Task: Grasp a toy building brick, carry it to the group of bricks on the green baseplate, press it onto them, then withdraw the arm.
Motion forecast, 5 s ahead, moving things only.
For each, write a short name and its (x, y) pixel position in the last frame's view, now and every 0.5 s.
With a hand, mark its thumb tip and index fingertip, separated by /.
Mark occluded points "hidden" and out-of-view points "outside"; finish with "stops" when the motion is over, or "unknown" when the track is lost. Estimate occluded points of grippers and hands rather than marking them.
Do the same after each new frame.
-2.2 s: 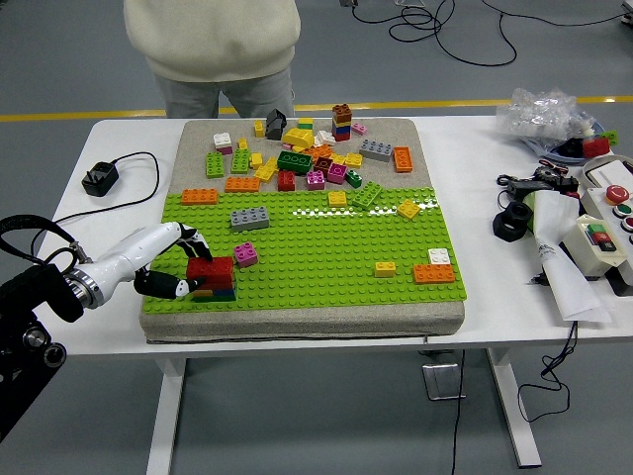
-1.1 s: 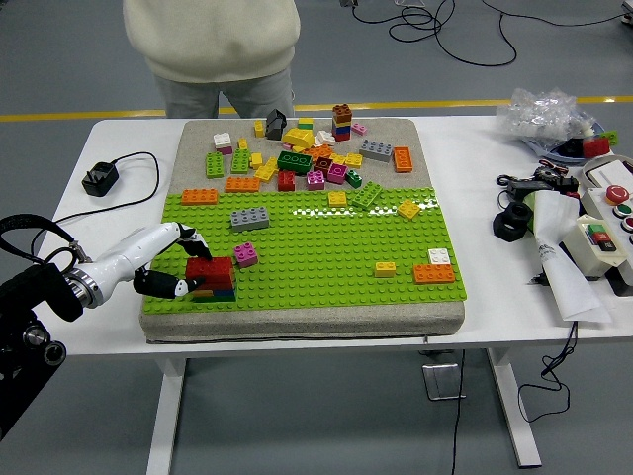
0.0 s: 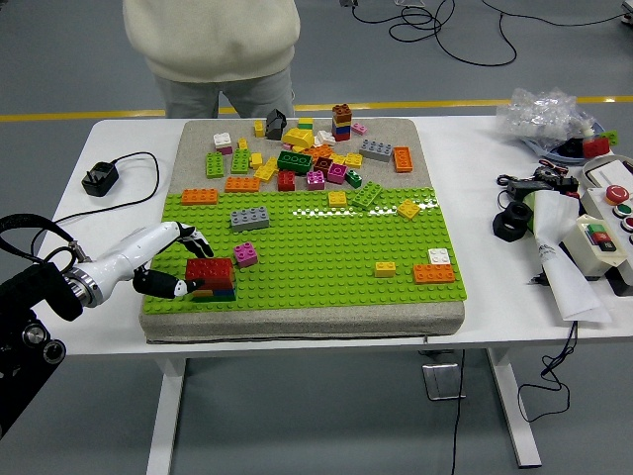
white and black robot hand: (202, 282)/(212, 255) (202, 282)/(212, 255) (205, 280)/(215, 249) (206, 278)/(215, 247) (208, 279)/(219, 246) (209, 269)/(219, 235) (203, 274)/(203, 222) (213, 288)/(207, 243) (219, 300)/(212, 258) (221, 305)/(214, 263) (221, 306)/(215, 265)

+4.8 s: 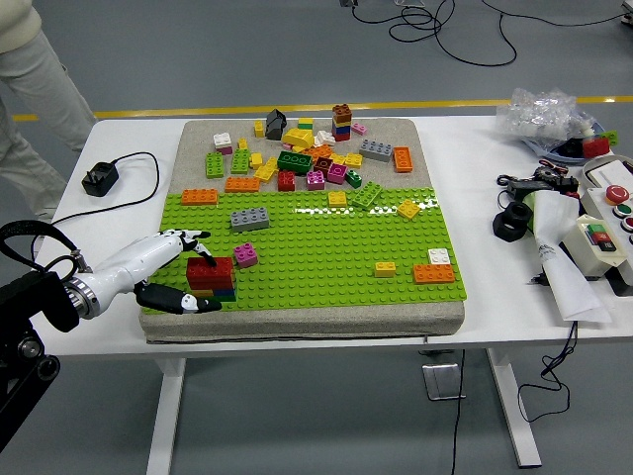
white and black robot hand: (221, 306)/(215, 264) (221, 306)/(216, 265) (220, 307)/(215, 265) (219, 292)/(213, 252) (218, 279)/(211, 240) (214, 250)/(205, 208) (191, 198)/(174, 150) (159, 142)/(133, 91) (141, 108)/(112, 60) (139, 105)/(109, 56) (139, 102)/(108, 53)

